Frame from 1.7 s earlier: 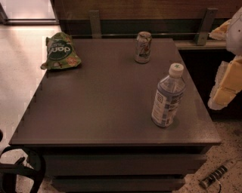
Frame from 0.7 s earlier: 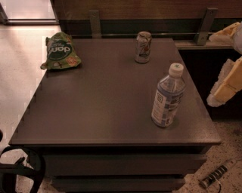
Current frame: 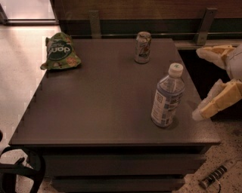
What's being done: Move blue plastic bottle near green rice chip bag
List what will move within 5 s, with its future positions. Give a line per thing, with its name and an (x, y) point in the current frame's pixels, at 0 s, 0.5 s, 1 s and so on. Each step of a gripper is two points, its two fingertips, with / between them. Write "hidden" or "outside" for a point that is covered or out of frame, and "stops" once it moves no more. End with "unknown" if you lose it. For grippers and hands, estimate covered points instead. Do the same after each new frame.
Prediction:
blue plastic bottle: (168, 96) (168, 96) (168, 96) (168, 96) (168, 96) (168, 96) (168, 96) (167, 94) (168, 92) (164, 75) (156, 58)
robot gripper: (195, 117)/(198, 52) (186, 120)/(190, 58) (181, 122)/(185, 66) (179, 123)/(182, 68) (177, 123)/(177, 66) (166, 113)/(166, 69) (161, 105)/(161, 73) (159, 100)/(159, 76) (158, 98)/(159, 74) (154, 78)/(158, 58) (145, 58)/(151, 42)

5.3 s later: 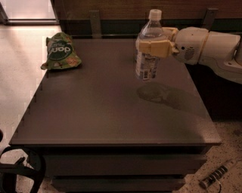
blue plastic bottle: (149, 46) (139, 37) (128, 33) (119, 30) (112, 26) (107, 30) (101, 37) (96, 40) (92, 40) (91, 39) (92, 38)
robot gripper: (137, 44)/(145, 32) (126, 35)/(135, 24) (115, 28)/(125, 20) (106, 25)/(117, 16) (98, 22)/(108, 12) (94, 26)/(104, 17) (88, 34)/(98, 25) (83, 36)/(93, 28) (80, 36)/(90, 28) (79, 36)/(89, 28) (80, 34)/(92, 26)

